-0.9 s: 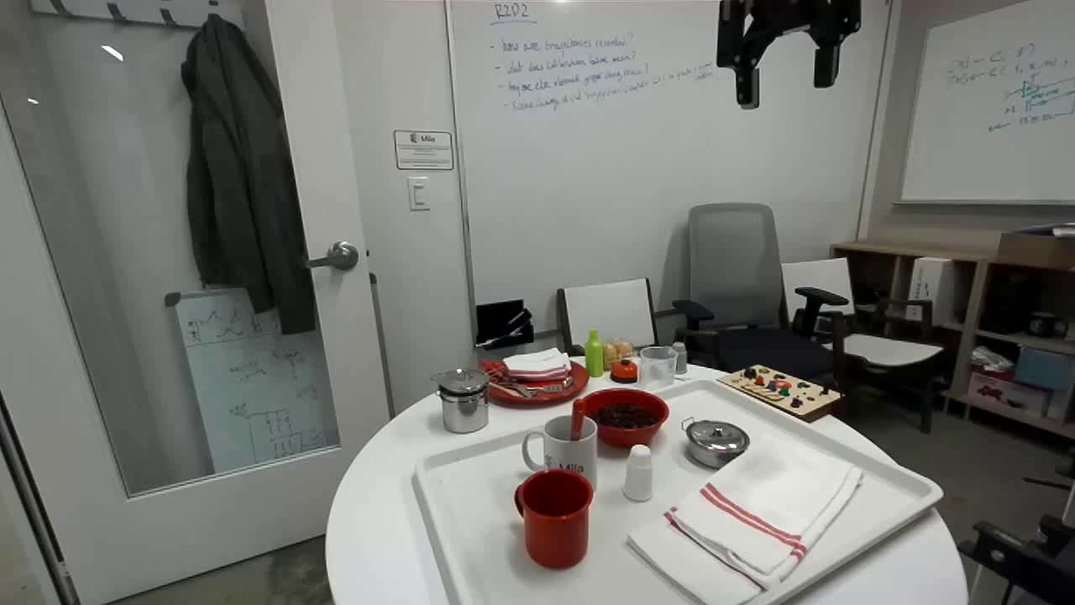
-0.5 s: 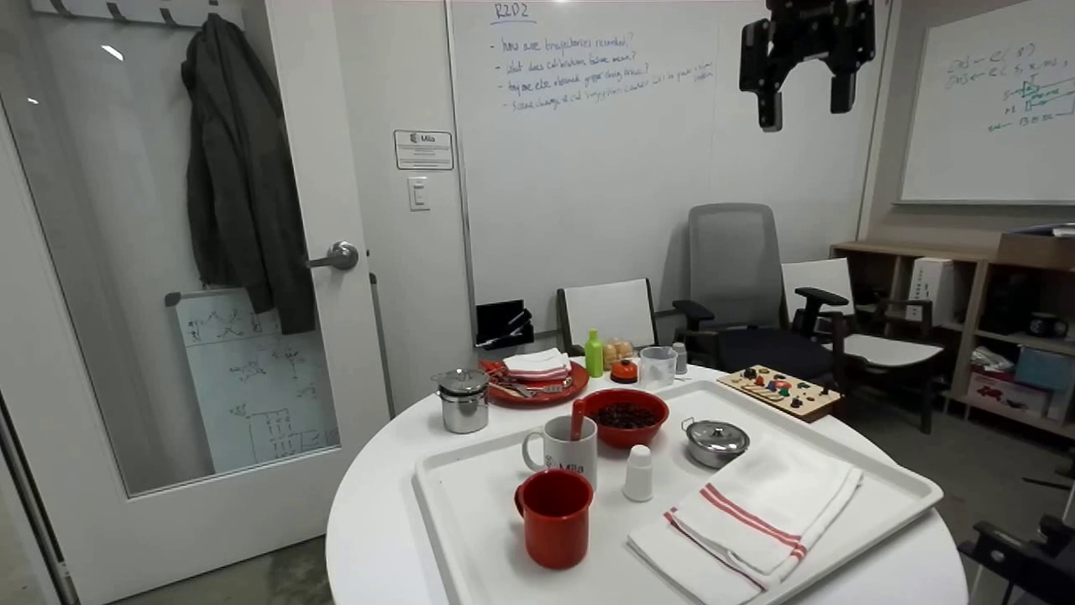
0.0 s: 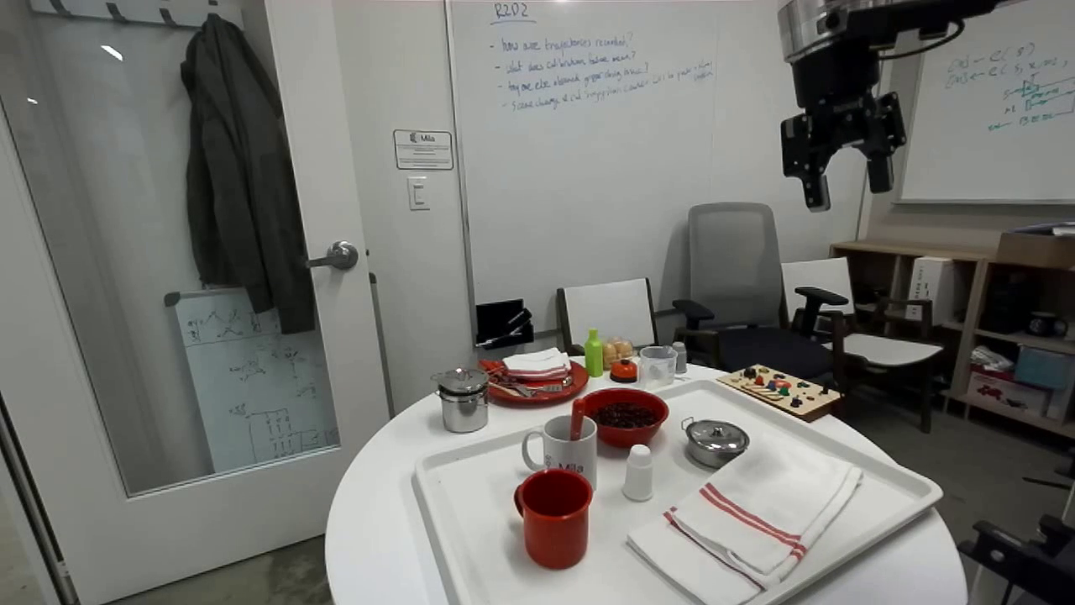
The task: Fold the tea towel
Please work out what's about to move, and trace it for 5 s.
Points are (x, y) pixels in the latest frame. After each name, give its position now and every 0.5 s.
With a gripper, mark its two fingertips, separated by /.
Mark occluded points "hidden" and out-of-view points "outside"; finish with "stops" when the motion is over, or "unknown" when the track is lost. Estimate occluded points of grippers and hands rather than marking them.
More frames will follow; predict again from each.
gripper: (878, 193)/(821, 212) (866, 227)/(812, 247) (856, 236)/(812, 254) (868, 308)/(851, 321) (855, 364)/(837, 377) (854, 382)/(831, 395) (840, 388)/(815, 404) (842, 422)/(816, 440) (841, 437)/(814, 455) (830, 439)/(804, 456) (824, 454)/(808, 464)

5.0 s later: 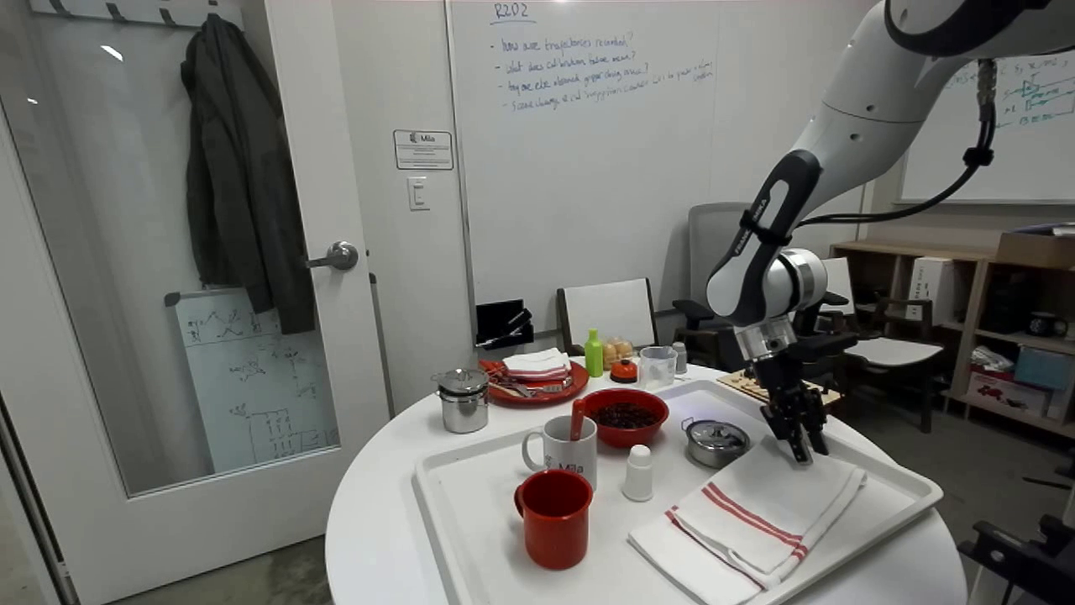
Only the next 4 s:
gripper: (824, 454)/(808, 464) (814, 462)/(812, 463) (791, 434)/(788, 436) (786, 429)/(785, 430) (787, 427)/(786, 428) (769, 431)/(770, 432) (761, 438)/(762, 439) (750, 442)/(751, 442) (745, 452)/(747, 452)

